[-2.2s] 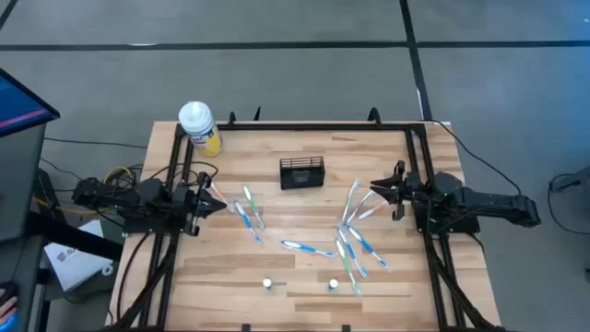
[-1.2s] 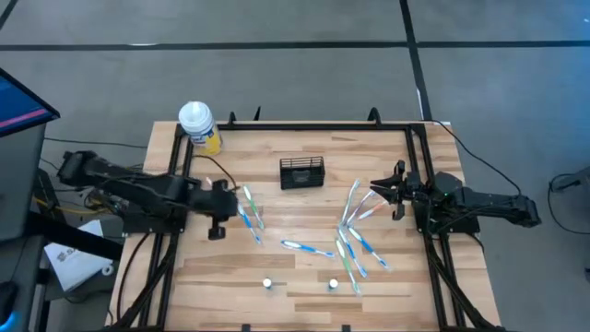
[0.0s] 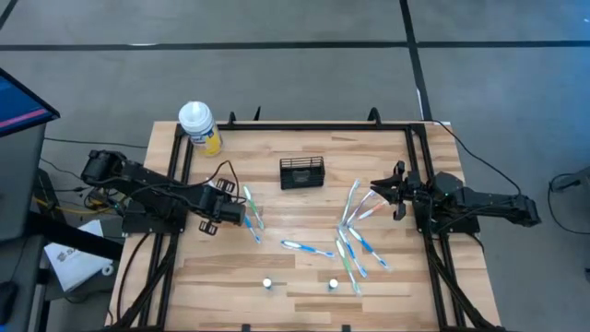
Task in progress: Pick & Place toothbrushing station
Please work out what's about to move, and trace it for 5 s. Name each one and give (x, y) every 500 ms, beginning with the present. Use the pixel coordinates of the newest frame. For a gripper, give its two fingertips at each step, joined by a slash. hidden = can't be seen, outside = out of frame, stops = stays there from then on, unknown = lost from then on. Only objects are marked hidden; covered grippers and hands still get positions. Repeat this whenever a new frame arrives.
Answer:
orange and white toothbrush: (222, 196) (222, 196) (222, 196) (226, 194) (230, 191) (239, 183) (255, 169) (271, 154) (279, 151) (286, 148) (287, 151)
robot's left gripper: (225, 201)/(222, 209) (227, 200)/(223, 209) (227, 201)/(224, 208) (226, 201)/(225, 204) (232, 199)/(232, 199) (254, 188)/(254, 188) (263, 164)/(263, 164) (272, 150)/(272, 150) (287, 148)/(287, 148) stops

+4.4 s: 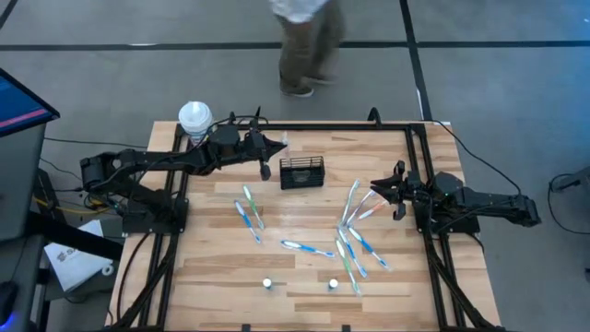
robot's left gripper: (287, 145)/(287, 145) (287, 146)/(287, 146) (289, 152)/(289, 152) (288, 156)/(288, 156) (286, 155)/(286, 156) (285, 153)/(287, 157) (282, 148)/(284, 156) (273, 167)/(274, 173) (270, 202)/(269, 208) (258, 218)/(257, 224) (256, 228)/(254, 234)

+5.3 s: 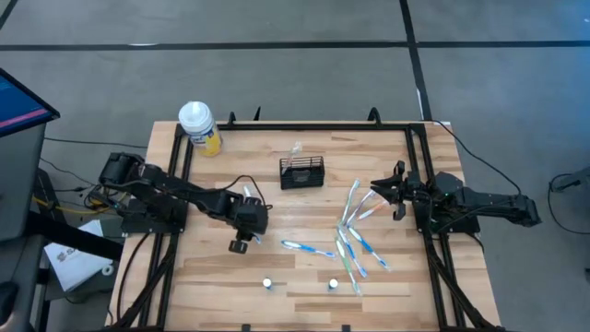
blue and white toothbrush: (247, 221) (247, 222) (245, 222) (246, 222) (248, 222) hidden hidden (291, 194) (303, 189) stops
robot's left gripper: (257, 230)/(255, 235) (253, 228)/(251, 234) (252, 228)/(249, 234) (251, 230)/(251, 231) (253, 232)/(253, 232) (267, 223)/(267, 223) (286, 207)/(286, 207) (296, 192)/(296, 192) (310, 187)/(310, 187) stops
robot's right gripper: (370, 186)/(370, 183) (370, 186)/(370, 183) (370, 187)/(370, 183) (370, 187)/(370, 183) (370, 187)/(370, 183) (370, 186)/(370, 183) (372, 185)/(372, 181) (371, 188)/(371, 184) (351, 188)/(351, 183) (327, 188)/(327, 184) (316, 190)/(317, 181)

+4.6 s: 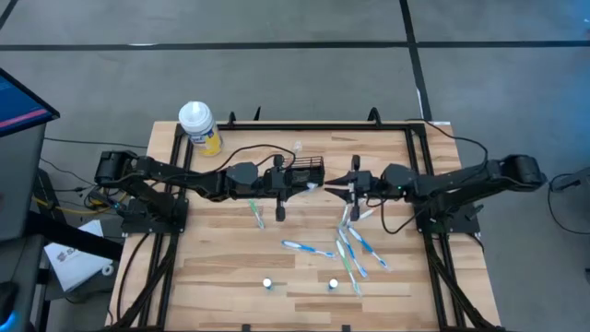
blue and white toothbrush: (306, 188) (307, 187) (308, 185) (309, 184) (311, 184) (313, 185) (313, 185) (313, 185) (312, 185) (313, 180) (316, 167)
robot's left gripper: (310, 187)/(310, 187) (310, 186)/(310, 186) (310, 184)/(310, 184) (311, 181)/(311, 181) (313, 181)/(313, 181) (314, 183)/(314, 183) (314, 183)/(314, 183) (314, 183)/(314, 183) (314, 183)/(314, 183) (305, 172)/(305, 173) (304, 176)/(305, 178)
robot's right gripper: (323, 188)/(324, 184) (316, 190)/(316, 180) (316, 189)/(317, 178) (316, 187)/(317, 178) (313, 187)/(314, 177) (307, 187)/(307, 179) (308, 187)/(309, 178) (310, 187)/(310, 179) (310, 184)/(310, 183) (310, 177)/(310, 176) (313, 156)/(313, 155)

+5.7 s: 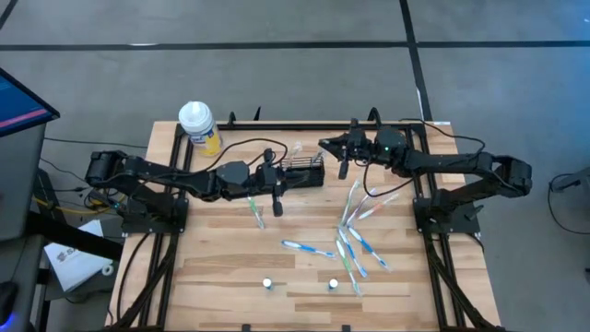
blue and white toothbrush: (321, 150) (320, 153) (318, 155) (316, 158) (317, 160) stops
robot's right gripper: (319, 143)/(319, 142) (319, 146)/(319, 145) (317, 146)/(317, 144) (310, 153)/(311, 150) (311, 152)/(313, 146) (313, 149)/(316, 139) (322, 146)/(325, 136) (333, 154)/(335, 145) (345, 171)/(348, 164) (359, 180)/(362, 174) (368, 181)/(371, 176)

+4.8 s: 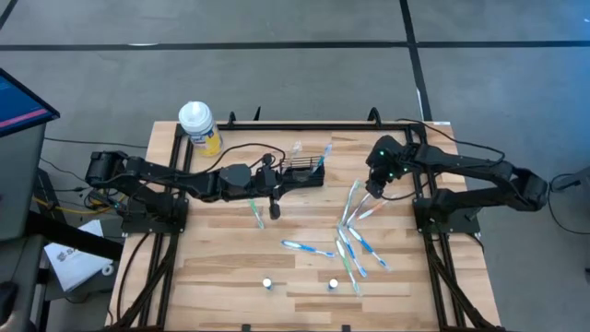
pink and white toothbrush: (360, 207) (360, 207) (360, 207) (360, 207) (360, 207) (360, 207) (361, 207) (360, 205) (357, 204) (352, 202) (348, 199)
robot's right gripper: (366, 183)/(369, 178) (368, 180)/(372, 175) (367, 192)/(370, 187) (376, 191)/(377, 185) (376, 189)/(377, 183) (374, 192)/(373, 187) (375, 193)/(375, 188) (379, 190)/(378, 190) (380, 188)/(380, 188) (370, 176)/(370, 176) (358, 169)/(358, 169)

